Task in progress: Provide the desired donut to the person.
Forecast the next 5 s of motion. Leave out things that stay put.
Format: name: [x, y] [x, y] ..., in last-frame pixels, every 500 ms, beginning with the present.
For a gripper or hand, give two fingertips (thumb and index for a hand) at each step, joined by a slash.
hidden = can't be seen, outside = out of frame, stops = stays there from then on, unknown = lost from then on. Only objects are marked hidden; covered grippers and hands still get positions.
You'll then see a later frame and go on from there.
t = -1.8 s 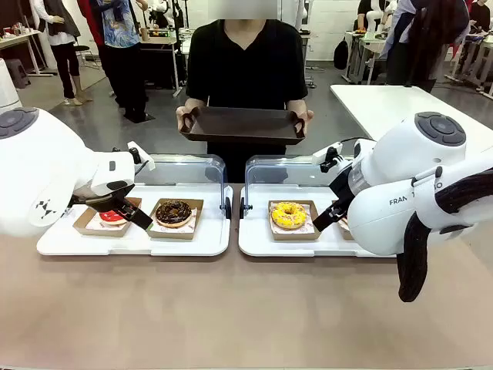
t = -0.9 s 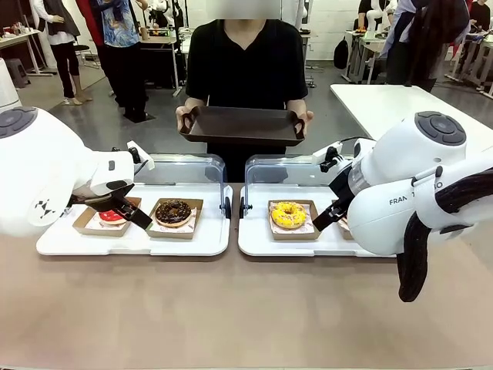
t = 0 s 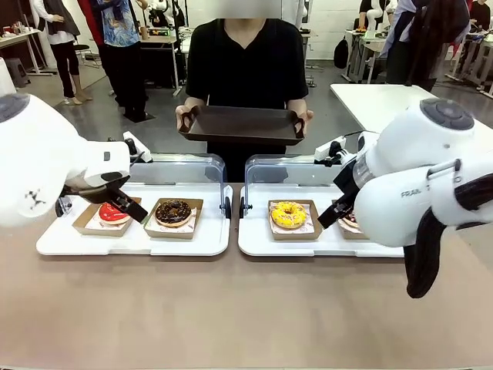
dark serving tray with handles: [242, 126] [242, 126] [243, 126] [243, 126] [242, 125] [242, 125] [243, 124] [243, 123] [240, 122] [238, 120] [235, 118]
hand on the right: [299, 116]/[300, 132] [299, 116]/[300, 131] [299, 116]/[300, 132] [299, 116]/[300, 132] [298, 116]/[300, 131] [298, 116]/[300, 130] [298, 115]/[300, 129] [299, 114]/[300, 128] [310, 112]/[312, 127] [340, 113]/[343, 132] [364, 114]/[369, 136]
robot's left gripper: [144, 220]/[119, 203] [122, 176]/[94, 155] [117, 159]/[88, 139] [119, 157]/[94, 140] [70, 131]/[73, 124] outside/[19, 113] outside outside stops
robot's right gripper: [349, 207]/[323, 225] [379, 153]/[346, 171] [382, 128]/[346, 147] [380, 128]/[346, 144] [403, 112]/[393, 113] [433, 115]/[448, 117] [467, 111]/[485, 113] outside stops

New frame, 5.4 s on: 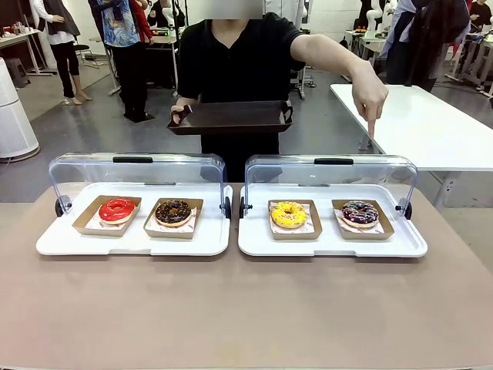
hand on the left: [183, 109]/[176, 122] [178, 110]/[172, 124] [174, 112]/[168, 126] [180, 110]/[173, 124] [185, 108]/[179, 122] [189, 107]/[182, 120] [190, 106]/[183, 119] stops
robot's right gripper: [491, 105]/outside [491, 105]/outside [491, 105]/outside [491, 105]/outside [463, 105]/[480, 122] [395, 177]/[417, 210] [385, 226]/[403, 256] [385, 222]/[402, 252] [382, 224]/[398, 253] [366, 225]/[377, 251] [351, 228]/[362, 252]

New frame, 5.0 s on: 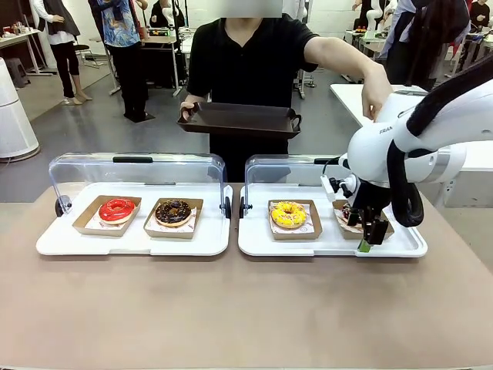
dark drizzled donut in cardboard box: [362, 218] [362, 218] [362, 218] [362, 218] [362, 218] [362, 218] [360, 218] [357, 216] [360, 213] [388, 212] [413, 180]
hand on the right: [368, 116]/[375, 138] [367, 116]/[374, 138] [366, 117]/[374, 138] [365, 118]/[373, 139] [365, 118]/[373, 140] [364, 119]/[372, 140] [364, 119]/[372, 140] [351, 103]/[362, 111] [312, 109]/[315, 127] [299, 111]/[300, 131] [297, 111]/[299, 129]
robot's right gripper: [351, 228]/[362, 252] [347, 224]/[357, 248] [346, 225]/[355, 249] [344, 226]/[354, 251] [344, 224]/[353, 248] [344, 235]/[347, 242] [345, 237]/[345, 237] [345, 235]/[345, 236] [346, 231]/[346, 231] [370, 229]/[371, 229] [408, 200]/[408, 201]

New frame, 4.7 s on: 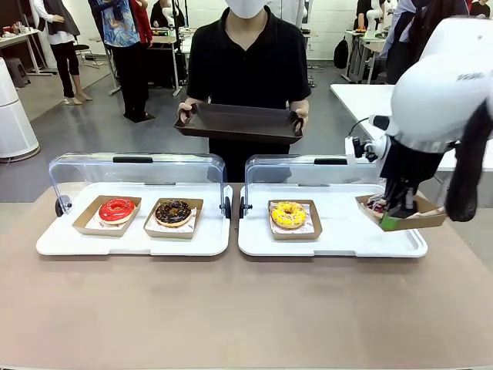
dark drizzled donut in cardboard box: [401, 212] [420, 159] [425, 138] [424, 137] [424, 136] [424, 136] [377, 113] [299, 76] [286, 92] [272, 109] [271, 113]
dark serving tray with handles: [238, 123] [239, 121] [240, 120] [240, 121] [236, 129] [233, 135] stops
hand on the left: [191, 107]/[183, 121] [188, 106]/[182, 122] [186, 104]/[180, 120] [184, 105]/[175, 121] [177, 111]/[165, 129] [172, 116]/[160, 135] stops
hand on the right: [297, 111]/[298, 129] [297, 112]/[299, 128] [298, 110]/[302, 126] [303, 110]/[307, 126] [307, 114]/[310, 133] stops
robot's right gripper: [386, 226]/[386, 227] [412, 170]/[412, 171] [401, 152]/[401, 152] [405, 148]/[405, 149] [405, 148]/[405, 149] [405, 148]/[405, 149] [371, 102]/[371, 103] [262, 85]/[261, 86] [236, 113]/[236, 113] [249, 123]/[249, 124] [248, 124]/[248, 124]

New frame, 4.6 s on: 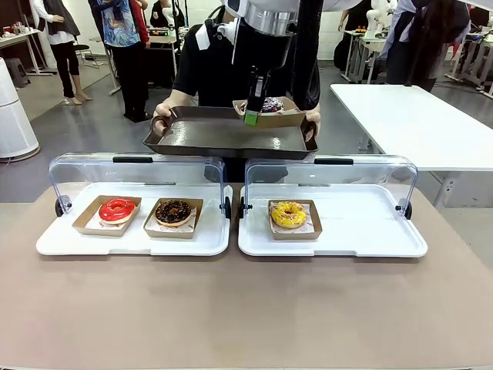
dark drizzled donut in cardboard box: [270, 112] [271, 114] [273, 116] [275, 118] [280, 126] [278, 131] [276, 131] [273, 131] [268, 129] [269, 126] [273, 122]
hand on the right: [307, 116]/[310, 136] [306, 116]/[309, 136] [306, 116]/[308, 136] [305, 116]/[307, 136] [307, 116]/[308, 136] [306, 119]/[308, 137] [303, 119]/[307, 137] [300, 119]/[303, 138] [297, 119]/[297, 138] [296, 115]/[297, 133] [297, 113]/[299, 129]
robot's right gripper: [249, 123]/[249, 124] [248, 123]/[248, 124] [245, 127]/[244, 127] [251, 122]/[250, 122] [256, 130]/[256, 130] [262, 122]/[252, 134] [262, 118]/[252, 130] [263, 117]/[252, 131] [316, 110]/[314, 128] [399, 136]/[403, 156] [405, 139]/[408, 160]

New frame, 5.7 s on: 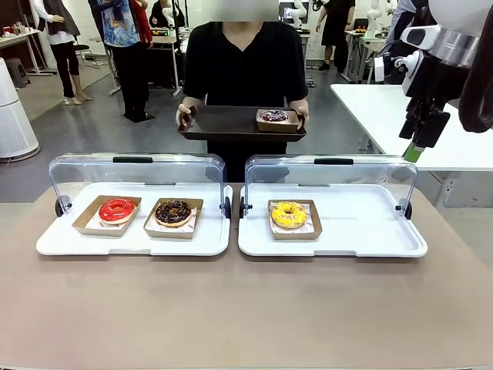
hand on the left: [190, 112]/[183, 125] [193, 113]/[186, 125] [195, 114]/[188, 127] [194, 115]/[188, 128] [193, 114]/[187, 127] [183, 105]/[180, 123] [135, 88]/[137, 110] [93, 101]/[90, 121] [90, 117]/[84, 140] [89, 121]/[85, 144] [86, 123]/[85, 146]
robot's left gripper: outside outside outside outside outside outside outside outside outside outside outside/[12, 124]
robot's right gripper: [404, 140]/[408, 161] [404, 140]/[408, 161] [419, 125]/[434, 144] [459, 122]/[484, 134] [465, 131]/[490, 142] [467, 120]/[489, 133] stops

